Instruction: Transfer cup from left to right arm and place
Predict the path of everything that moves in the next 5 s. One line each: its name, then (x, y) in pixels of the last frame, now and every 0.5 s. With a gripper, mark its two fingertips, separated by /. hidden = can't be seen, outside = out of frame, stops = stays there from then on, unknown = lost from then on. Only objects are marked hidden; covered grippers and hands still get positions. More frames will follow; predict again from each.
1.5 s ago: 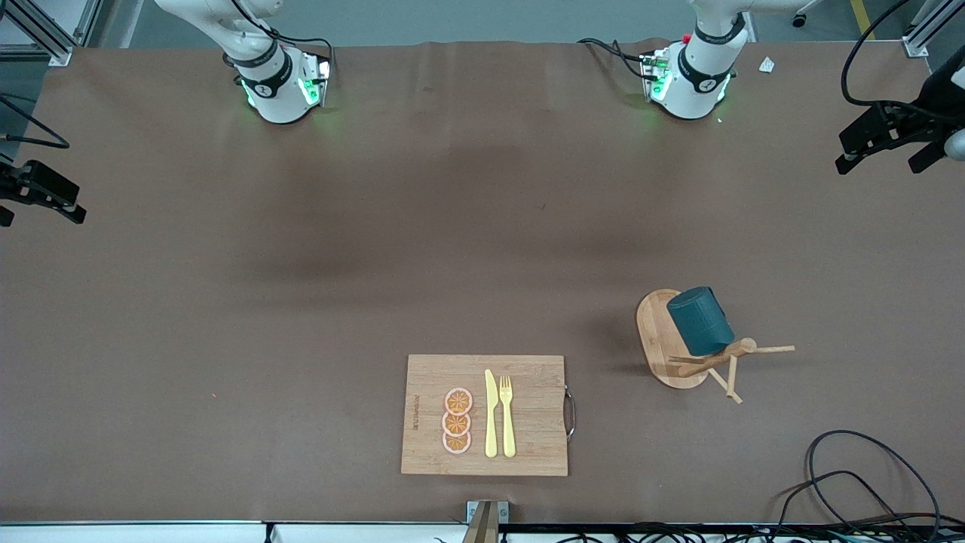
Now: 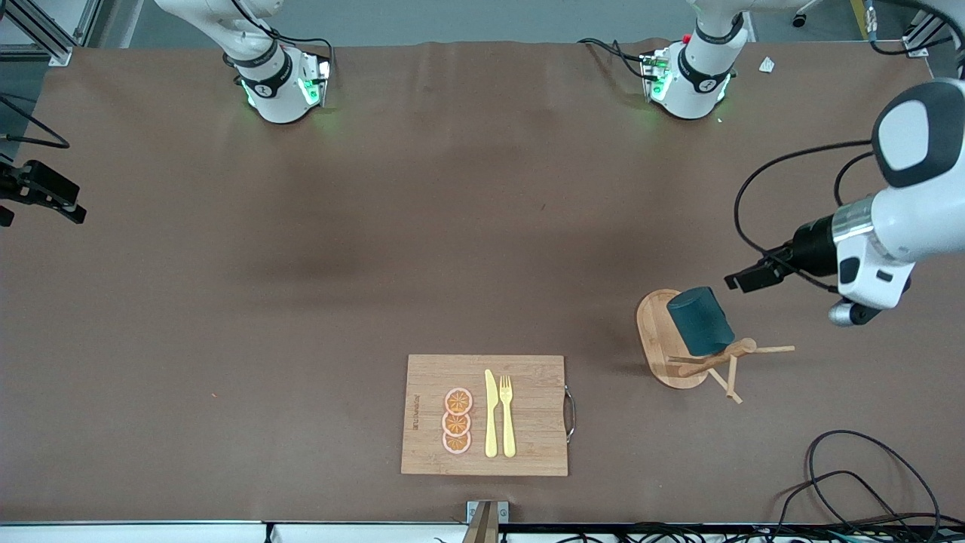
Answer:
dark teal cup: (700, 321) (700, 321) (700, 321) (698, 321) (696, 321) (679, 310) (661, 278) (598, 263) (536, 251) (482, 245) (428, 229)
robot's left gripper: (731, 282)/(766, 258) (715, 315)/(743, 288) (702, 328)/(727, 300) (693, 335)/(717, 307) (690, 335)/(711, 310) (673, 326)/(693, 298) (655, 297)/(675, 265) (596, 274)/(620, 242) (520, 265)/(548, 238) (456, 245)/(491, 226) (405, 226)/(445, 221)

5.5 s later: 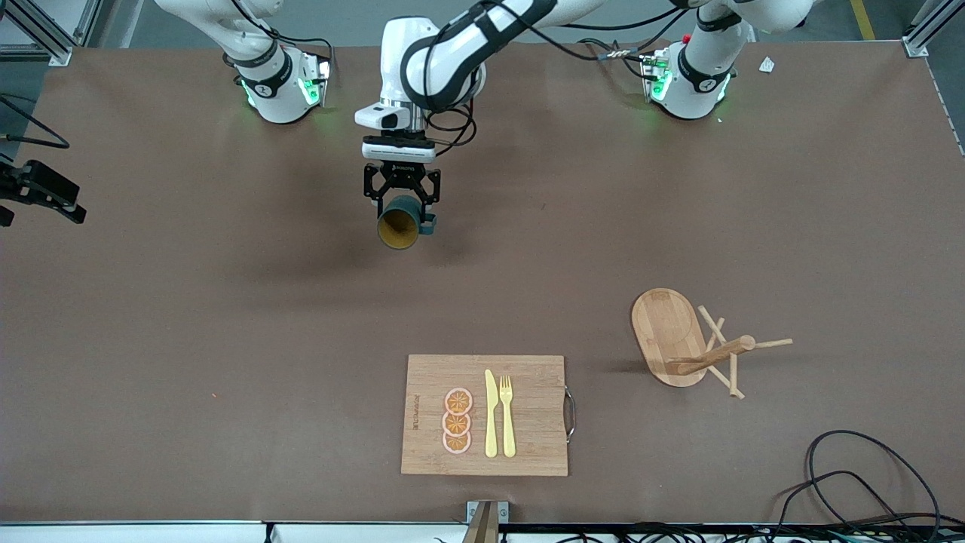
robot's left gripper: (383, 219)/(421, 222) (386, 233)/(420, 238) (389, 231)/(421, 236) (392, 226)/(424, 230) (394, 223)/(432, 224) (396, 199)/(434, 195) (395, 184)/(437, 175) (424, 185)/(475, 178) (500, 220)/(556, 215) (582, 231)/(641, 233) (695, 223)/(759, 234)
robot's right gripper: (13, 220)/(80, 218) (13, 220)/(80, 218) (13, 220)/(80, 218) (13, 220)/(80, 218) (13, 220)/(80, 218) (13, 220)/(80, 218) (13, 220)/(80, 218) (14, 219)/(81, 216) (21, 217)/(87, 214) (22, 218)/(88, 214) (58, 220)/(124, 214)

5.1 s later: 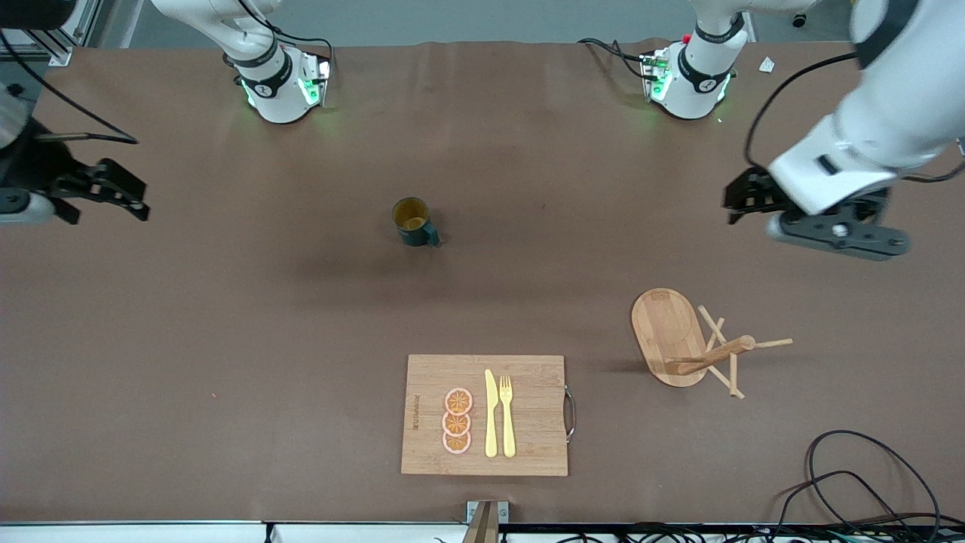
robot's left gripper: (728, 220)/(793, 232) (853, 194)/(926, 201) (849, 177)/(922, 178) (839, 179)/(909, 182) (828, 184)/(896, 188) (827, 192)/(894, 195) (827, 192)/(893, 195) (823, 191)/(888, 196) (825, 194)/(889, 197) (834, 201)/(899, 202) (834, 201)/(899, 202)
robot's right gripper: (77, 218)/(141, 215) (233, 219)/(289, 224) (339, 248)/(385, 253) (387, 263)/(430, 262) (402, 246)/(442, 244) (394, 240)/(435, 239) (407, 223)/(447, 222) (411, 220)/(447, 219) (414, 222)/(446, 220) (420, 224)/(445, 222) (431, 223)/(433, 223)

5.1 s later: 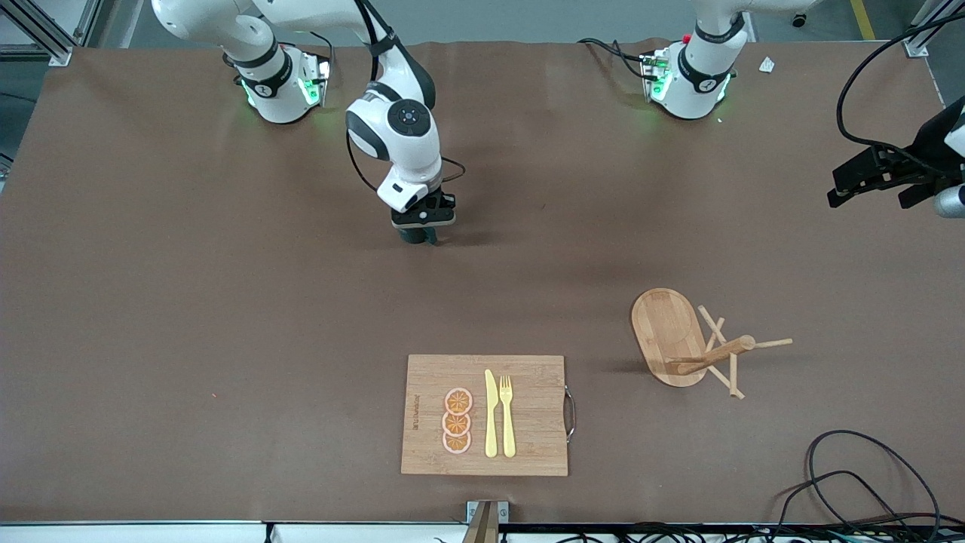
dark teal cup: (413, 220) (393, 226) (345, 251) (262, 281) (206, 306) (174, 319) (178, 328) (181, 334) (182, 319) stops
robot's right gripper: (428, 222)/(429, 222) (404, 226)/(406, 226) (357, 248)/(359, 248) (270, 280)/(272, 279) (223, 304)/(225, 303) (191, 319)/(193, 319) (200, 334)/(202, 334) (196, 335)/(198, 335) (196, 320)/(198, 320) (193, 318)/(210, 316) (171, 311)/(209, 306)

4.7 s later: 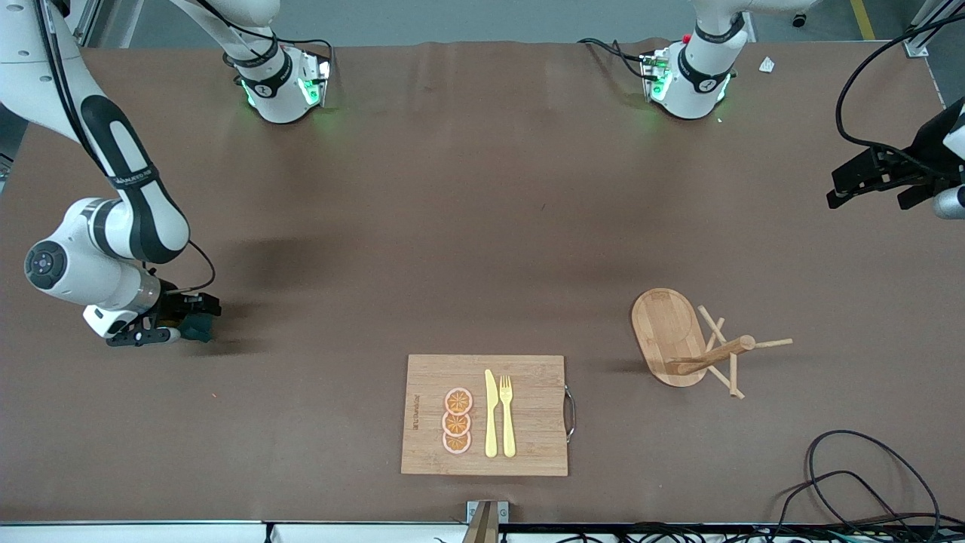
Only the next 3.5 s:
robot's right gripper: (186, 315)/(215, 312) (162, 305)/(202, 300) (114, 292)/(161, 286) (13, 252)/(73, 250) (14, 228)/(77, 227) (50, 218)/(113, 221) (80, 210)/(142, 217) (76, 209)/(139, 217)

